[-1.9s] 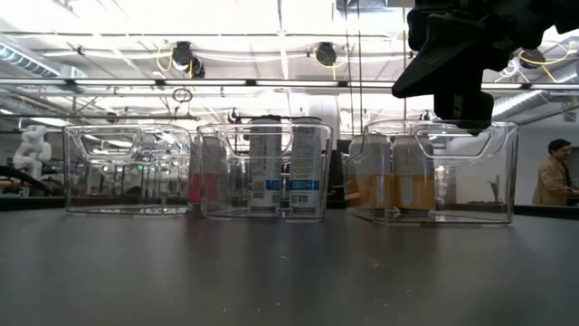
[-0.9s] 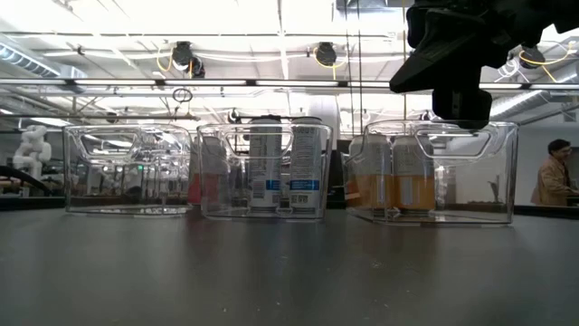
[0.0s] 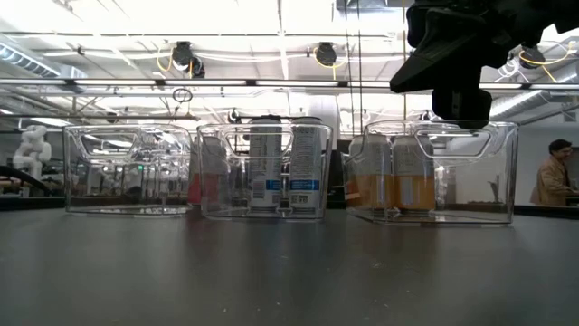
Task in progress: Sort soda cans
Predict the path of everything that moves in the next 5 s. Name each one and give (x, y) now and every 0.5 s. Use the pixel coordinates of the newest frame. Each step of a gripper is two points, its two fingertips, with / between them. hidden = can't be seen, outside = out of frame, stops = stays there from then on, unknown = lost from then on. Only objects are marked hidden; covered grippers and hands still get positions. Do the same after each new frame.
pink and silver soda can: hidden hidden hidden (71, 34) (112, 54) (145, 93) (159, 128) (172, 153) (175, 167) (174, 175) (173, 175)
robot's left gripper: outside outside outside outside (109, 53)/(137, 29) (137, 90)/(155, 79) (152, 121)/(157, 118) (165, 147)/(167, 146) (175, 155)/(179, 154) (169, 165)/(174, 165) (166, 166)/(173, 167)

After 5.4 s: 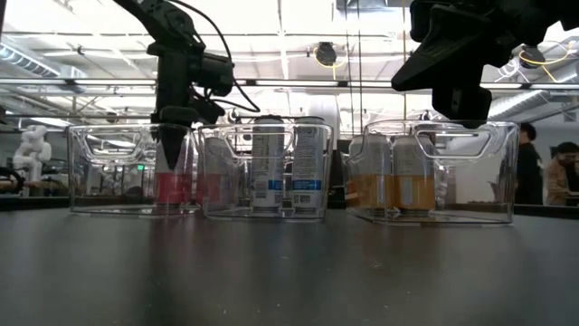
robot's left gripper: (167, 166)/(173, 167) (173, 151)/(179, 151) (167, 121)/(175, 114) (173, 67)/(181, 41) (168, 67)/(176, 42) (167, 43)/(167, 41) (147, 4)/(147, 4) outside outside (137, 17)/(132, 13) (125, 46)/(121, 43)
robot's right gripper: (387, 99)/(387, 99) (387, 99)/(387, 99) (384, 93)/(384, 93) (384, 93)/(384, 93) (382, 95)/(382, 95) (381, 95)/(381, 95) (382, 95)/(382, 95) (382, 97)/(382, 97) (418, 51)/(418, 51) (451, 36)/(451, 36) (443, 34)/(443, 34)

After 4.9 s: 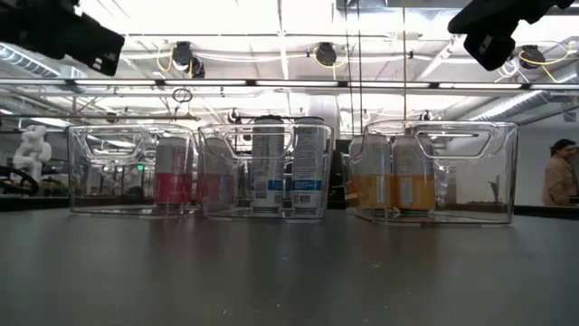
robot's left gripper: (122, 41)/(117, 38) (128, 55)/(124, 52) (122, 63)/(117, 61) (130, 69)/(126, 67) (130, 71)/(126, 68) (130, 71)/(126, 68) (143, 76)/(140, 74) stops
robot's right gripper: (445, 37)/(445, 37) (441, 29)/(441, 29) (438, 31)/(438, 31) (439, 31)/(439, 31) (441, 35)/(441, 35) (446, 50)/(446, 50) (432, 77)/(432, 77) (427, 95)/(427, 95) (444, 88)/(444, 88) (453, 97)/(453, 97) (464, 115)/(464, 115)

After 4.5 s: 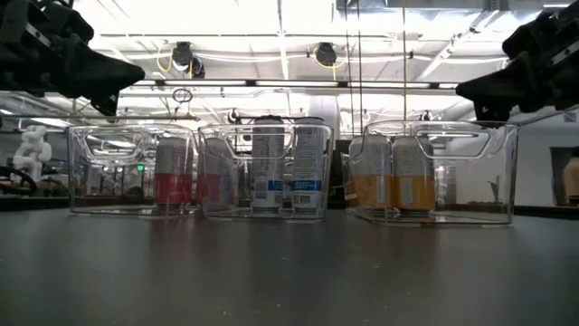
robot's right gripper: (453, 97)/(453, 97) (464, 115)/(464, 115) stops

